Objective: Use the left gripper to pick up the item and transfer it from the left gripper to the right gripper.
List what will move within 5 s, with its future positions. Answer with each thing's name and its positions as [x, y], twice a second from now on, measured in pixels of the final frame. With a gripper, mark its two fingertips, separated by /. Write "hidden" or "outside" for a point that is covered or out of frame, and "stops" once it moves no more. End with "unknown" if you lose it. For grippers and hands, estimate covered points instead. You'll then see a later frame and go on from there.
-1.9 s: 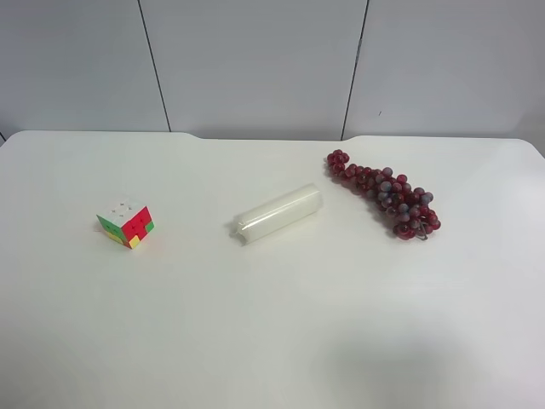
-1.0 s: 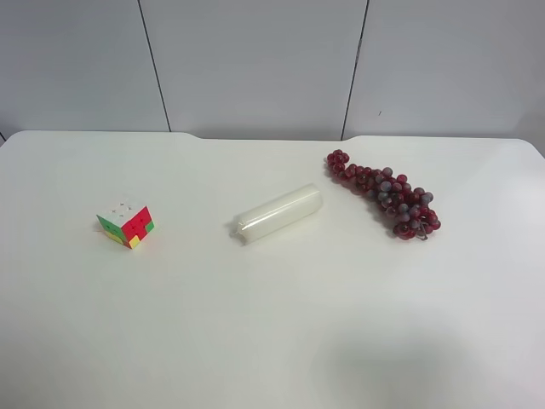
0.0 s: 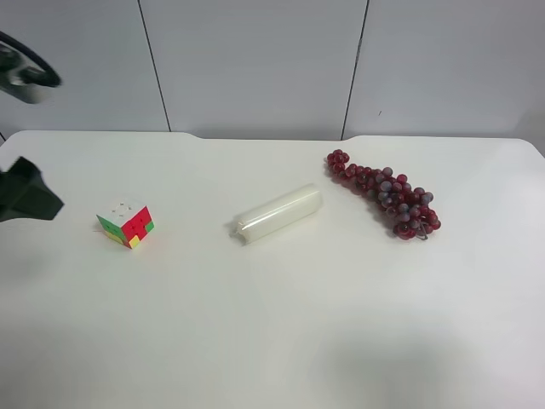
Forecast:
Rubik's cube: [125, 223] [125, 223] [125, 223] [125, 223] [125, 223] [126, 223] [131, 219] [168, 199] [204, 178] [265, 190] [288, 183]
left gripper: [61, 207]/[36, 181] [124, 211]/[101, 190] [145, 223]/[122, 203] [142, 238]/[119, 215] [141, 243]/[118, 220] [140, 238]/[120, 219] [144, 232]/[126, 214] [178, 217]/[161, 188] [212, 201]/[195, 163] [271, 218]/[252, 172] [294, 213]/[272, 165]

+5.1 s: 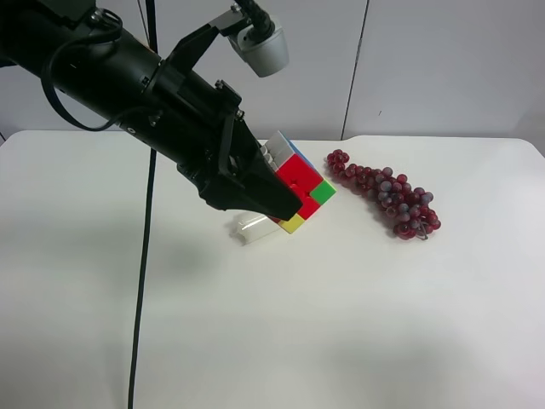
left gripper: [296, 212]/[274, 164] [296, 212]/[274, 164] [296, 213]/[275, 162] [294, 215]/[276, 159] [291, 216]/[276, 150] [290, 213]/[276, 142] [287, 215]/[275, 143] [284, 219]/[274, 145] [286, 218]/[276, 143] [295, 213]/[281, 137] [297, 212]/[281, 135]
right gripper: outside outside outside outside [418, 118]/[479, 165] [356, 83]/[392, 168] [321, 90]/[361, 177] [291, 104]/[340, 187] [274, 115]/[326, 194] [269, 122]/[319, 199] [257, 145]/[306, 218]

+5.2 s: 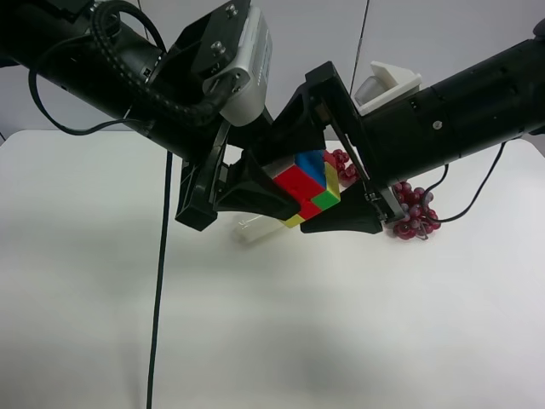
Rubik's cube: [295, 177] [292, 181] [293, 179] [293, 179] [294, 180] [295, 181] [296, 180] [296, 177] [298, 180] [324, 201] [351, 224]
left gripper: [296, 212]/[281, 135] [296, 216]/[283, 135] [298, 218]/[289, 125] [253, 206]/[248, 111] [128, 269]/[119, 169] [58, 338]/[40, 235] outside outside outside outside outside
right gripper: [253, 155]/[301, 226] [256, 168]/[296, 206] [256, 167]/[296, 204] [256, 167]/[296, 204] [257, 169]/[297, 204] [259, 171]/[298, 205] [259, 171]/[298, 204] [260, 169]/[299, 202] [261, 173]/[301, 204] [292, 201]/[327, 217] [325, 232]/[356, 231]

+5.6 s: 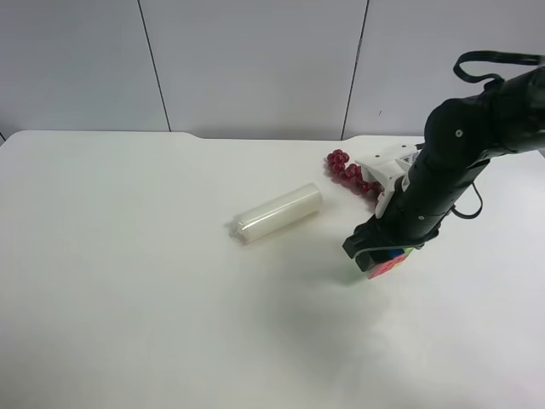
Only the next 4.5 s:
Rubik's cube: [382, 250] [378, 255] [374, 261] [370, 266] stops
right gripper: [362, 267]/[387, 247] [392, 273]/[414, 252] [422, 279]/[441, 256] [445, 285]/[462, 260] outside outside outside outside outside outside

